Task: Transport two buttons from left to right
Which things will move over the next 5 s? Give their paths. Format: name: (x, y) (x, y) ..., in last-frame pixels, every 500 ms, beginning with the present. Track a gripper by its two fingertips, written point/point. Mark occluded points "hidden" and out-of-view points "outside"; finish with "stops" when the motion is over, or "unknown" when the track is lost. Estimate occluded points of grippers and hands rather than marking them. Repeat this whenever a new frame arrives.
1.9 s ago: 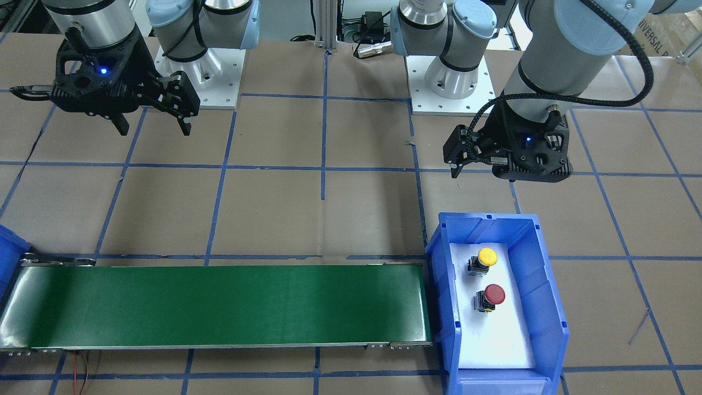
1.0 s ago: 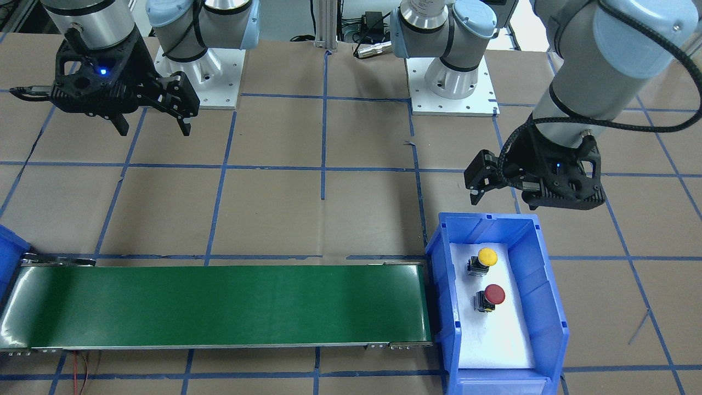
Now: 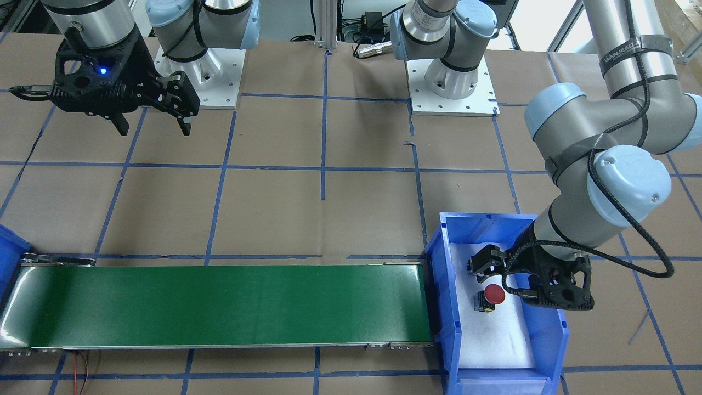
red push button: (490, 297) (490, 297) (490, 297) (491, 299) (492, 301) (492, 302) (485, 277) (479, 251) (413, 265) (381, 282) (379, 290)
robot's left gripper: (528, 282)/(481, 277) (524, 294)/(479, 290) (521, 296)/(478, 293) (518, 300)/(476, 297) (510, 294)/(473, 293) (505, 297)/(486, 297) (524, 288)/(503, 290) (507, 243)/(484, 245) (421, 255)/(398, 258) (387, 277)/(367, 280) (390, 282)/(370, 286)

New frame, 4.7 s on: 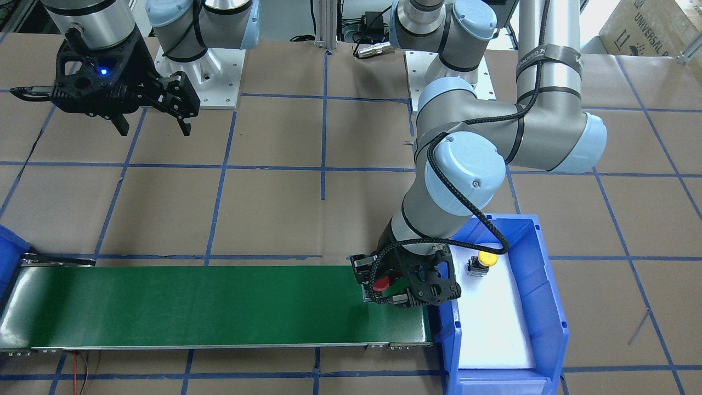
red push button: (377, 287) (381, 292) (383, 298) (382, 304) (375, 304) (368, 304) (361, 304) (354, 304) (346, 304) (339, 304) (331, 304)
robot's left gripper: (388, 280)/(368, 284) (392, 284)/(372, 288) (394, 292)/(374, 295) (394, 297)/(374, 301) (404, 295)/(367, 302) (430, 293)/(382, 301) (535, 284)/(487, 290) (542, 264)/(497, 267) (524, 258)/(483, 261) (507, 253)/(470, 256) (502, 254)/(466, 256)

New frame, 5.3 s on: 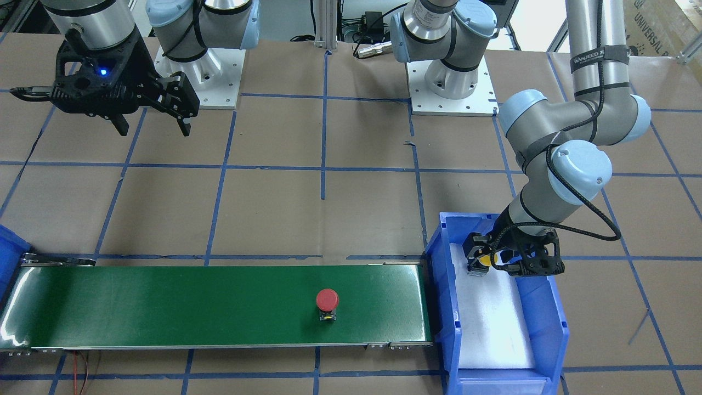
red push button: (327, 304) (319, 304) (312, 304) (304, 304) (296, 304) (288, 305) (280, 305) (273, 305) (265, 305) (257, 305) (249, 305)
yellow push button: (482, 263) (489, 263) (496, 263) (494, 264) (461, 272) (429, 281) (410, 290) (406, 300) (399, 307) (389, 312) (371, 312)
robot's left gripper: (502, 257)/(470, 259) (497, 262)/(478, 264) (508, 265)/(489, 267) (512, 256)/(491, 259) (467, 261)/(445, 263) (429, 276)/(407, 278) (423, 288)/(402, 291) (421, 299)/(399, 302) (413, 305)/(391, 307) (410, 304)/(388, 308) (424, 300)/(377, 308)
robot's right gripper: (186, 132)/(130, 132) (186, 132)/(130, 132) (186, 132)/(129, 132) (186, 132)/(129, 132) (187, 132)/(130, 133) (187, 133)/(131, 133) (186, 134)/(130, 134) (186, 135)/(129, 137) (184, 135)/(127, 137) (184, 134)/(126, 139) (146, 152)/(85, 157)

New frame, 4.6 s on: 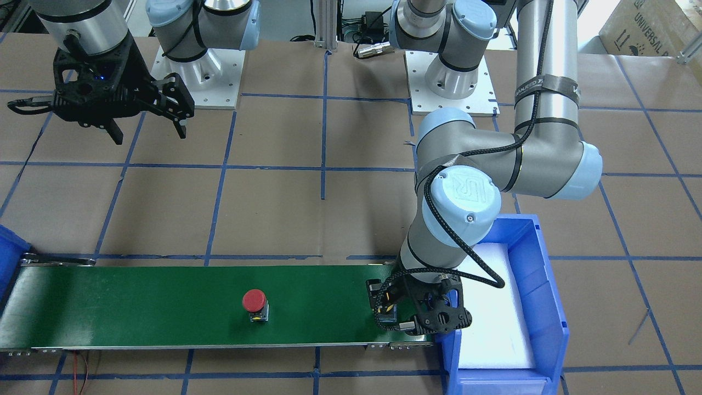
red push button: (256, 305) (248, 305) (241, 305) (233, 305) (226, 305) (219, 306) (211, 306) (202, 306) (194, 306) (187, 306) (179, 306)
yellow push button: (387, 313) (368, 312) (348, 310) (332, 309) (325, 310) (318, 310) (311, 311) (303, 311) (295, 311) (288, 311) (281, 311)
robot's left gripper: (412, 304)/(386, 308) (424, 300)/(377, 307) (441, 287)/(391, 294) (481, 254)/(429, 261) (516, 211)/(465, 221) (537, 184)/(487, 196) (531, 185)/(482, 196) (524, 188)/(476, 198) (535, 188)/(486, 196) (548, 188)/(499, 196) (549, 188)/(500, 196)
robot's right gripper: (182, 135)/(124, 141) (136, 157)/(75, 161) (54, 231)/outside (35, 283)/outside (43, 279)/outside (45, 271)/outside (39, 272)/(6, 319) (38, 270)/(13, 317) (32, 274)/(13, 321) stops

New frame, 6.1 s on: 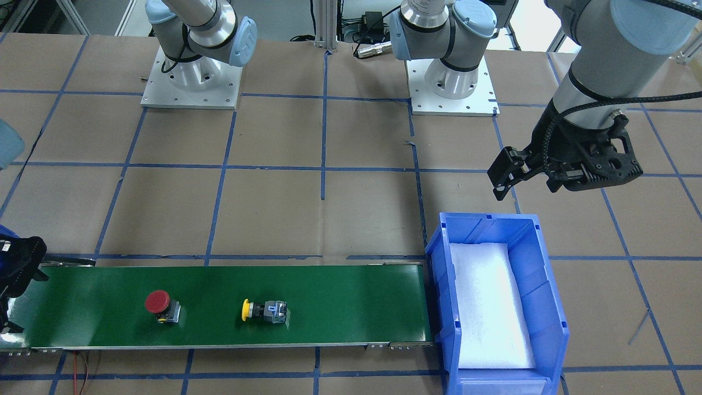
red push button: (162, 306) (154, 306) (145, 306) (137, 307) (130, 307) (122, 307) (116, 307) (109, 308) (102, 309) (93, 310) (66, 314)
yellow push button: (264, 312) (256, 312) (249, 312) (241, 312) (233, 312) (226, 312) (219, 312) (212, 312) (204, 312) (196, 312) (190, 312)
robot's right gripper: (45, 281)/(21, 328) (66, 284)/(44, 332) (73, 284)/(54, 330) (75, 283)/(58, 329) (76, 283)/(58, 329) (90, 284)/(73, 331) (105, 286)/(87, 333) (106, 286)/(88, 333) (106, 286)/(88, 333) (105, 288)/(88, 331) (92, 299)/(84, 319)

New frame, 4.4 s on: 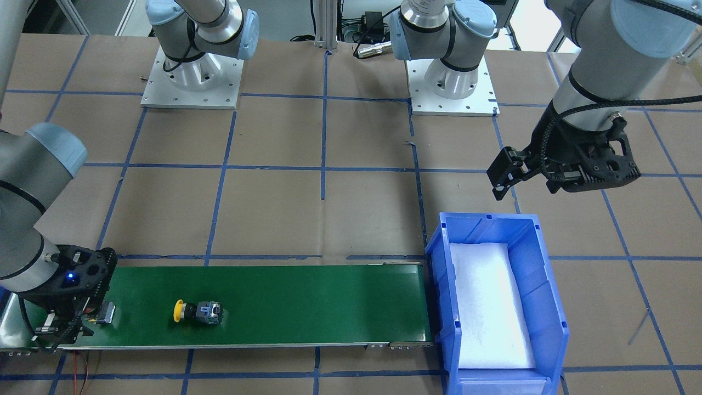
red push button: (97, 309) (70, 314) (43, 318) hidden hidden hidden hidden hidden hidden hidden hidden
yellow push button: (197, 312) (190, 312) (184, 312) (176, 313) (168, 313) (160, 313) (153, 313) (145, 313) (138, 313) (132, 313) (126, 313)
robot's right gripper: (106, 287)/(89, 332) (93, 299)/(85, 319) (61, 308)/(50, 330) outside outside outside outside outside outside outside (10, 289)/outside

